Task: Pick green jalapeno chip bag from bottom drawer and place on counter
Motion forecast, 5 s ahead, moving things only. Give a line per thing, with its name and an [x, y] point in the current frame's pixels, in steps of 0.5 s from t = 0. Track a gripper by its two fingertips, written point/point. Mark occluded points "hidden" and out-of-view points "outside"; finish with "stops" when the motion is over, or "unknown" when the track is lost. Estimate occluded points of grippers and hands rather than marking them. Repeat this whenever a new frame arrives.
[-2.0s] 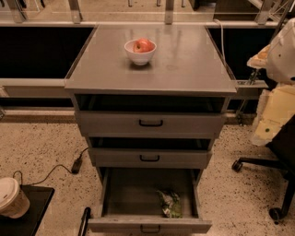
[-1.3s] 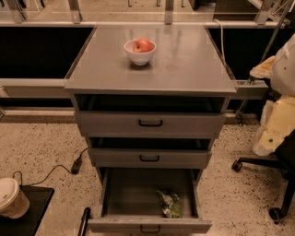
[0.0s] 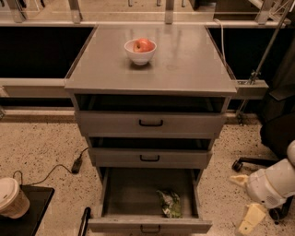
robot gripper with yellow fingers: [240, 234]/[230, 178] [239, 234]/[228, 181] [228, 220]/[224, 169] [212, 196]/[220, 148] [195, 191]/[207, 145] [177, 197]/[189, 151] [142, 206]/[153, 158] [137, 206]/[150, 161] [128, 207]/[142, 169] [127, 210]/[143, 173] [126, 209]/[144, 173]

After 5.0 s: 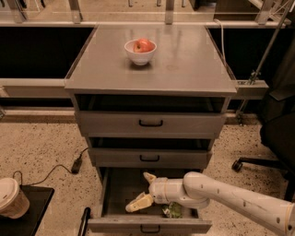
robot gripper with yellow fingers: [126, 209]/[144, 173] [128, 211]/[150, 177] [135, 210]/[159, 178] [143, 209]/[169, 179] [152, 207]/[179, 180] [149, 210]/[175, 185] [147, 211]/[173, 190] [148, 210]/[173, 190] [150, 206]/[174, 189] [149, 208]/[174, 192] [149, 210]/[174, 194]

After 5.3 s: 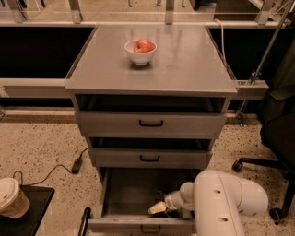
green jalapeno chip bag: [170, 204] [170, 205] [168, 207] [167, 207] [168, 202] [168, 189] [167, 185] [167, 184] [167, 183] [166, 171] [166, 165]
robot gripper with yellow fingers: [149, 212]/[174, 195] [153, 208]/[169, 197] [155, 207]/[167, 198] [156, 205]/[166, 197] [158, 196]/[165, 189] [158, 180]/[165, 174] [158, 175]/[165, 169] [158, 174]/[165, 168] [158, 173]/[165, 166] [157, 159]/[165, 152] [158, 153]/[165, 145]

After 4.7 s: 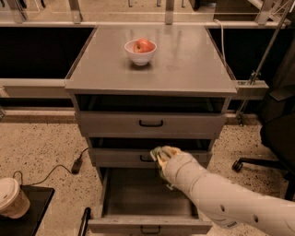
green jalapeno chip bag: [166, 167] [167, 164] [163, 143] [158, 114] [157, 104] [168, 81] [179, 48] [177, 37] [181, 54] [181, 66] [181, 70]
robot gripper with yellow fingers: [157, 155]/[165, 147] [158, 151]/[166, 143] [154, 131]/[162, 122] [147, 102]/[157, 91] [145, 93]/[155, 82] [157, 70]/[167, 59] [168, 38]/[180, 28] [167, 27]/[177, 17] [172, 49]/[182, 40] [172, 63]/[182, 53] [172, 67]/[183, 58]

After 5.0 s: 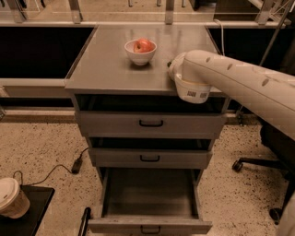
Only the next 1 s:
robot gripper with yellow fingers: [172, 67]/[183, 58] [170, 69]/[185, 54] [165, 73]/[194, 41]

